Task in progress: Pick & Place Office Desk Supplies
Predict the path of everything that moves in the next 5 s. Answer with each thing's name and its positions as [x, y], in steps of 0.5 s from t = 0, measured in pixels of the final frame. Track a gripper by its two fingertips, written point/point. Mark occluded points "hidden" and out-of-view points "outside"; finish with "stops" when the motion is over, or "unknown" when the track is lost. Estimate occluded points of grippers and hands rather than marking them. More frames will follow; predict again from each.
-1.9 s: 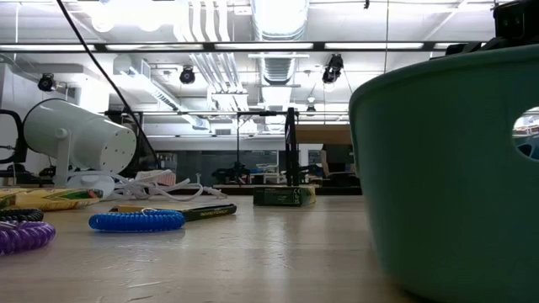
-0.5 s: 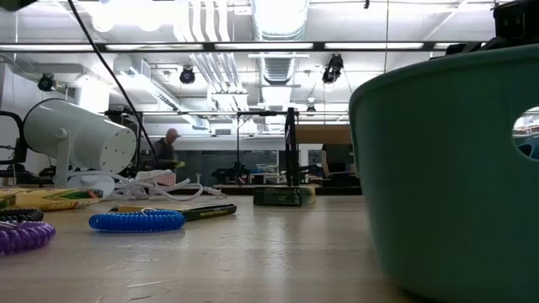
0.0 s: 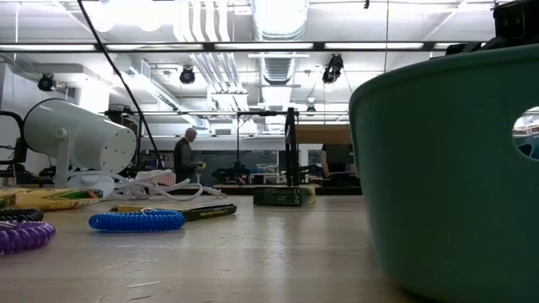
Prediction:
robot's left gripper: outside outside outside [467, 55]/[467, 55] [431, 138]/[431, 138] [431, 135]/[442, 127] [420, 105]/[434, 76] [378, 136]/[391, 107] [276, 110]/[286, 80] [186, 145]/[189, 121] [228, 104]/[236, 94]

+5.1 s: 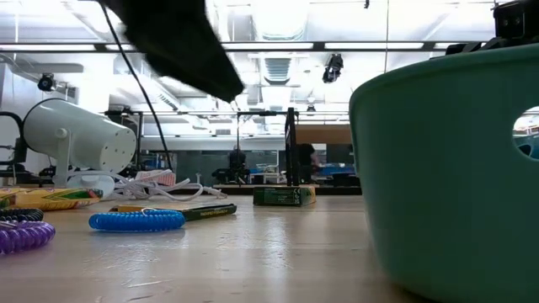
robot's left gripper: [237, 100]/[245, 92] [258, 129]/[265, 125] [259, 131]/[265, 127] [254, 127]/[262, 120] [250, 109]/[256, 104] [242, 100]/[245, 94] [163, 93]/[173, 86] [73, 128]/[96, 125] [56, 154]/[82, 156] [59, 178]/[83, 184] [48, 205]/[72, 210]

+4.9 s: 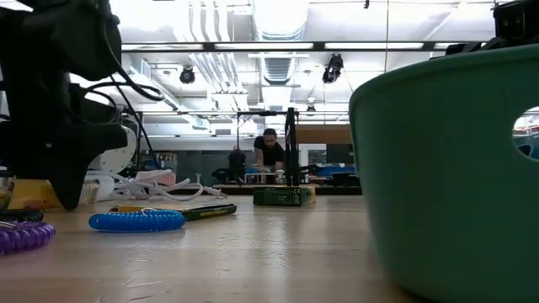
yellow crayon box: [51, 194] [54, 197] [89, 171] [192, 93] [285, 42] [354, 29] [433, 27] [510, 17] [522, 34] [504, 65] [516, 110]
robot's left gripper: [50, 204]/[74, 209] [53, 206]/[68, 209] [68, 198]/[79, 199] [211, 95]/[218, 90] [297, 32]/[297, 21] [367, 15]/[362, 5] [452, 22]/[451, 13] [534, 22]/[537, 12] outside [503, 74]/[506, 72] [522, 109]/[527, 105]

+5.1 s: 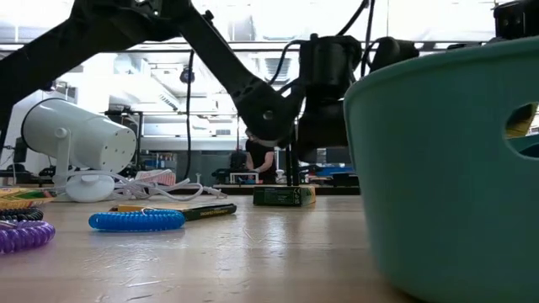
robot's left gripper: [529, 109]/[533, 105] outside outside outside outside outside outside outside outside outside outside

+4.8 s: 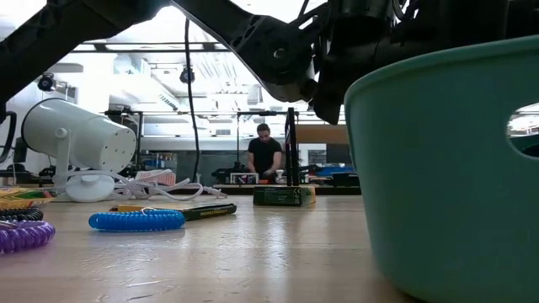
yellow crayon box: [17, 199] [17, 199] [17, 199] [17, 199] [17, 199] [17, 199] [18, 198] [19, 198] [20, 197] [48, 146] [214, 16]
robot's left gripper: outside outside [464, 128]/[484, 122] [367, 121]/[381, 117] [164, 104]/[172, 91] [16, 124]/[40, 123] outside/[12, 179] outside/[13, 210] outside/[7, 211] [35, 160]/[53, 157] [218, 34]/[223, 23]

